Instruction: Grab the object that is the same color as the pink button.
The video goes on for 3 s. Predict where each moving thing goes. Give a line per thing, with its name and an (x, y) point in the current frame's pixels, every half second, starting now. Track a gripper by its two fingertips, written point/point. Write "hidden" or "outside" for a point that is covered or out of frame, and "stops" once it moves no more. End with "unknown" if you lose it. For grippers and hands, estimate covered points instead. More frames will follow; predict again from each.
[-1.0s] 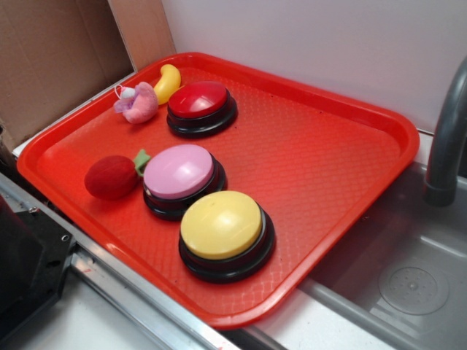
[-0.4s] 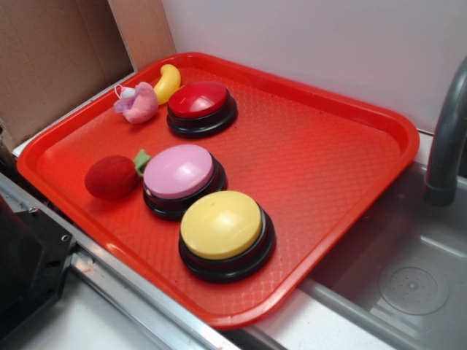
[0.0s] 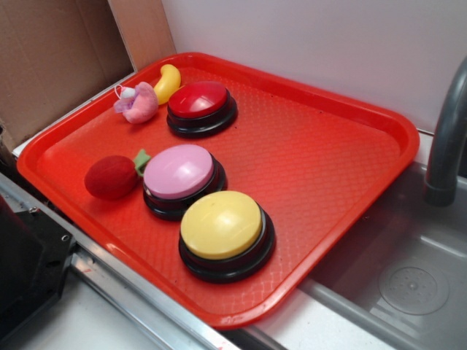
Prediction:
pink plush toy: (137, 103) (137, 103) (137, 103) (136, 103) (136, 103) (137, 100) (136, 69)
yellow toy banana: (166, 85) (166, 85) (166, 85) (164, 83) (166, 77) (172, 73) (185, 67)
robot's right gripper: outside (81, 24)/outside (124, 83)/(165, 54) (126, 101)/(163, 75) (124, 111)/(157, 87) (127, 108)/(150, 91) (133, 73)/(159, 67)

